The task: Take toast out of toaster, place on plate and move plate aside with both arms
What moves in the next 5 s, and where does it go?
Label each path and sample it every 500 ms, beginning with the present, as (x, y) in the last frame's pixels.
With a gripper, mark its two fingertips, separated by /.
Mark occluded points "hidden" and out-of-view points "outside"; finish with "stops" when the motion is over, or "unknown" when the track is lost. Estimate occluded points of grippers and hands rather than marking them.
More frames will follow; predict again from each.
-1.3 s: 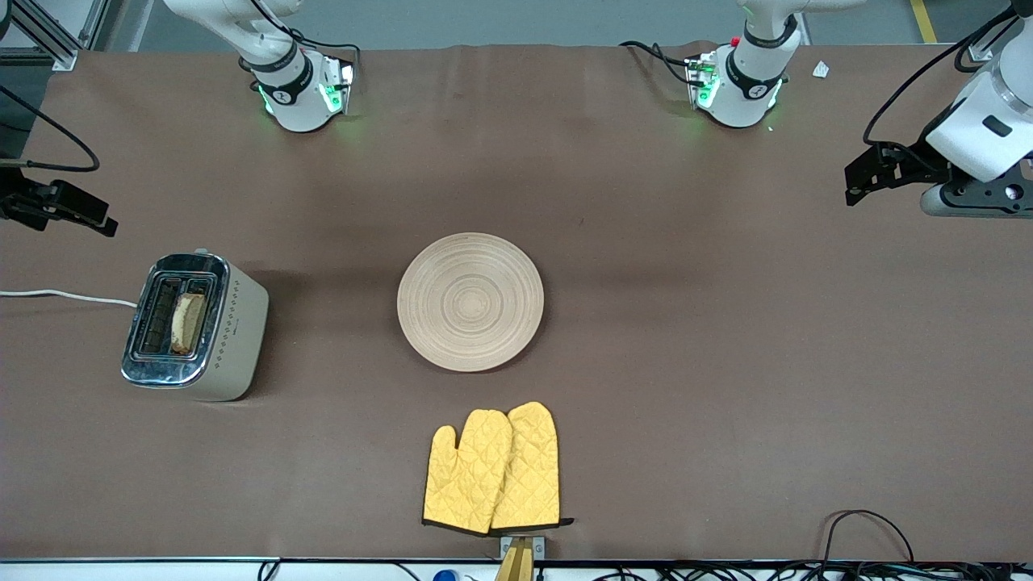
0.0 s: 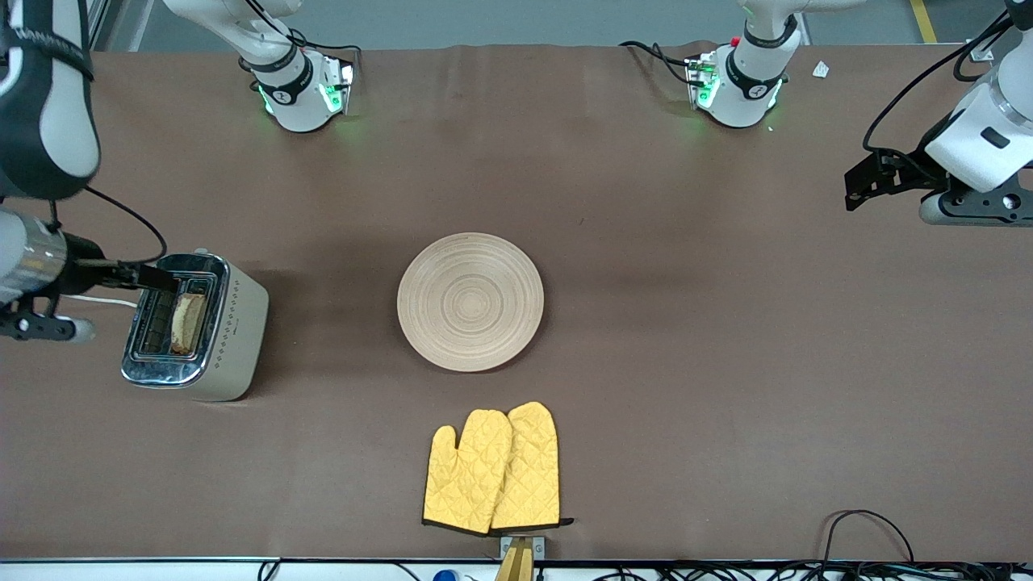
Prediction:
slice of toast: (187, 324) (187, 324) (187, 324) (193, 323) (216, 318) (271, 315) (366, 315) (461, 315) (462, 291) (452, 278) (452, 278)
robot's left gripper: (850, 205)/(919, 208) (851, 205)/(921, 208) (852, 205)/(921, 208) (852, 205)/(921, 208) (852, 205)/(921, 208) (853, 206)/(922, 208) (850, 209)/(919, 211) (849, 211)/(917, 213) (847, 213)/(915, 215) (843, 217)/(910, 220) (776, 261)/(829, 272)
robot's right gripper: (116, 280)/(171, 286) (155, 306)/(204, 311) (169, 311)/(194, 314) (176, 315)/(182, 316) (156, 300)/(164, 301) (262, 287)/(269, 287) (384, 294)/(390, 294) (458, 289)/(469, 291) (439, 287)/(480, 294) (409, 295)/(453, 303) (261, 318)/(309, 322)

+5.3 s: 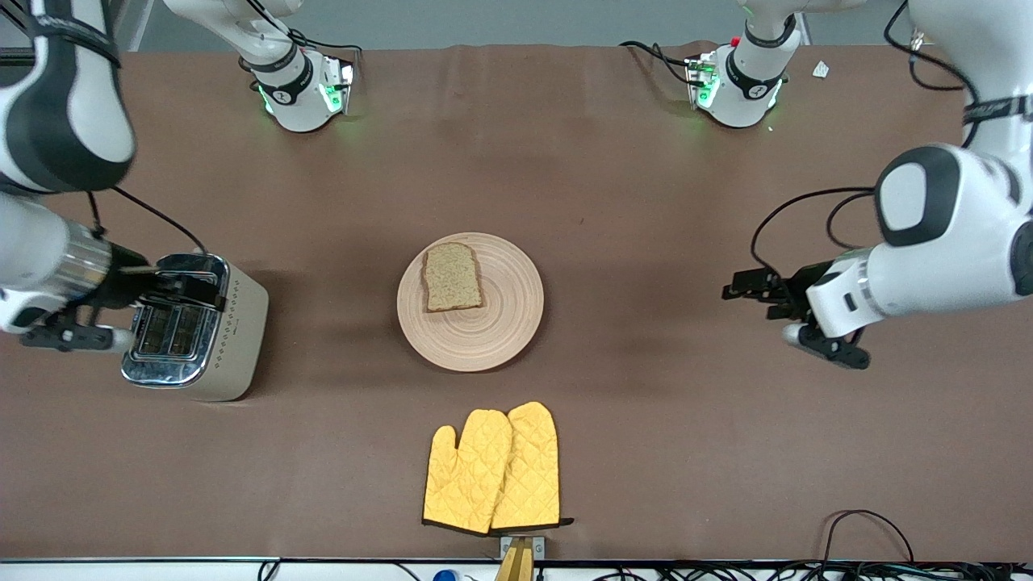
slice of toast: (452, 278) (452, 278) (452, 278) (452, 278) (452, 278) (454, 282) (478, 310) (562, 339) (645, 367) (692, 363) (703, 359)
round wooden plate: (470, 302) (470, 302) (470, 302) (470, 302) (470, 302) (472, 306) (498, 331) (588, 354) (678, 377) (724, 372) (733, 368)
robot's left gripper: (726, 293)/(767, 312) (649, 318)/(672, 340) (577, 321)/(598, 338) (550, 319)/(563, 330) (526, 314)/(535, 321) (525, 318)/(527, 319) (554, 343)/(556, 345) (657, 368)/(659, 369) (745, 365)/(746, 366) (793, 353)/(793, 354) (791, 345)/(792, 348)
robot's right gripper: (172, 304)/(223, 306) (84, 244)/(145, 247) (71, 223)/(133, 225) (34, 226)/(101, 229) stops

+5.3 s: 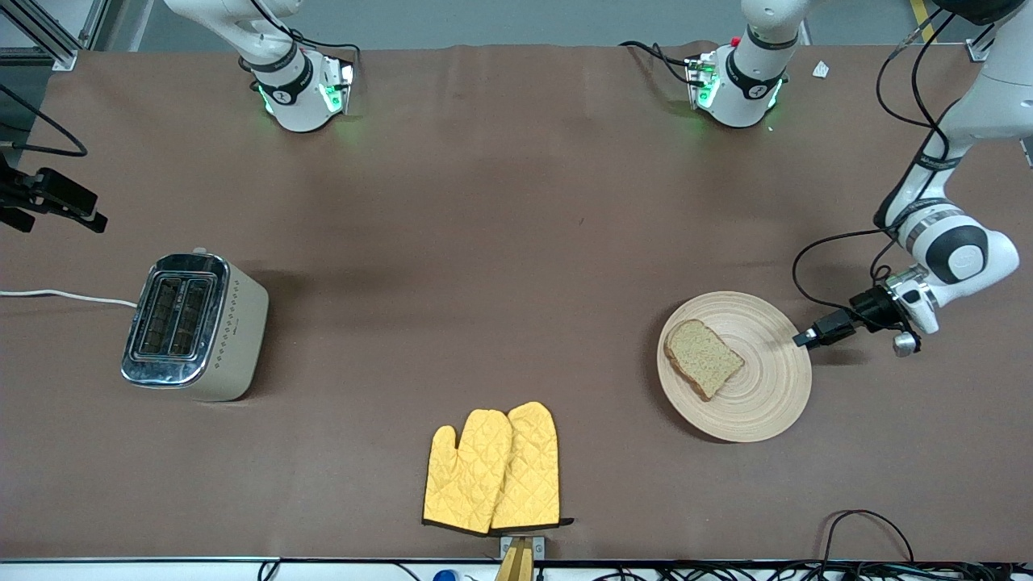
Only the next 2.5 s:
robot's left gripper: (798, 344)/(802, 350) (849, 362)/(868, 366) (823, 352)/(861, 356) (782, 292)/(835, 293) (812, 252)/(874, 252) (828, 191)/(894, 189)

